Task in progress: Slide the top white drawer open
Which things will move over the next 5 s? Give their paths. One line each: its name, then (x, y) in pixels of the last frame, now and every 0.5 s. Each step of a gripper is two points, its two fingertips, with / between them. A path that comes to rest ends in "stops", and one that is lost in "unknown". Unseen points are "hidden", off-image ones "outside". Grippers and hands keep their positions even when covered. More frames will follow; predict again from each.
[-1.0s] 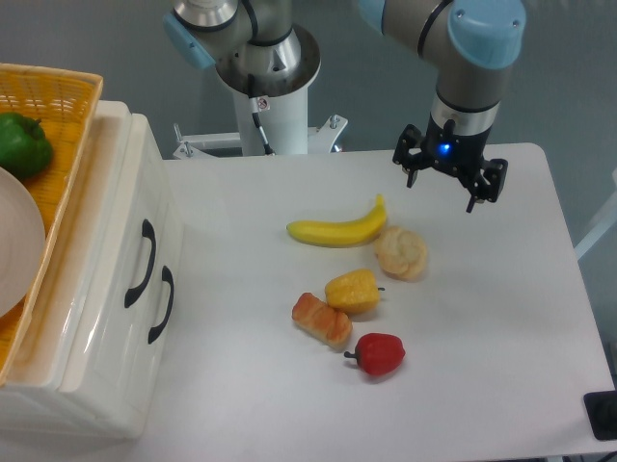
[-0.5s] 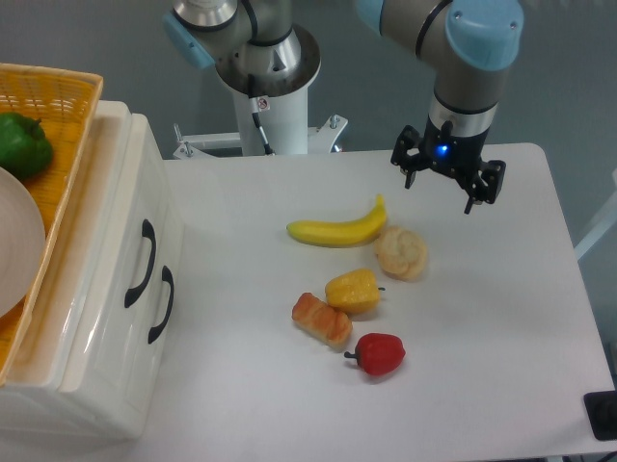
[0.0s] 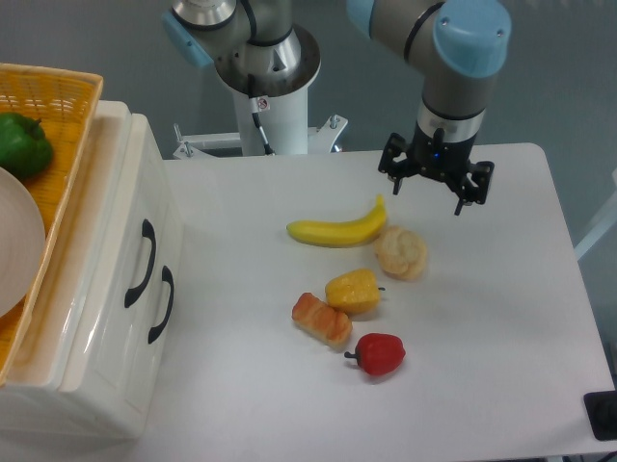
gripper: (457, 208)/(400, 190) (413, 222)/(354, 212) (368, 232)/(307, 231) (323, 256)/(262, 260) (275, 266)/(214, 268) (242, 274)/(180, 269) (226, 278)/(164, 265) (210, 277)/(148, 265) (206, 274)/(143, 264) (199, 275)/(137, 265) (197, 274)/(136, 264)

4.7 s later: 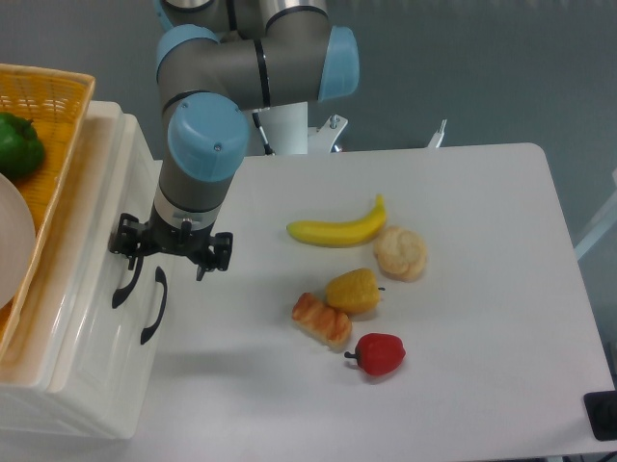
white drawer with black handle: (50, 256) (50, 256) (55, 256) (66, 257) (83, 258) (100, 259) (119, 258) (140, 256) (157, 254) (166, 253) (163, 255)
gripper: (196, 275)/(134, 265) (199, 275)/(137, 266) (206, 276)/(145, 268) (218, 277)/(157, 270) (242, 278)/(181, 273) (260, 279)/(199, 272) (283, 280)/(223, 270) (309, 277)/(250, 265) (325, 276)/(267, 261) (336, 274)/(278, 260) (329, 272)/(271, 259)

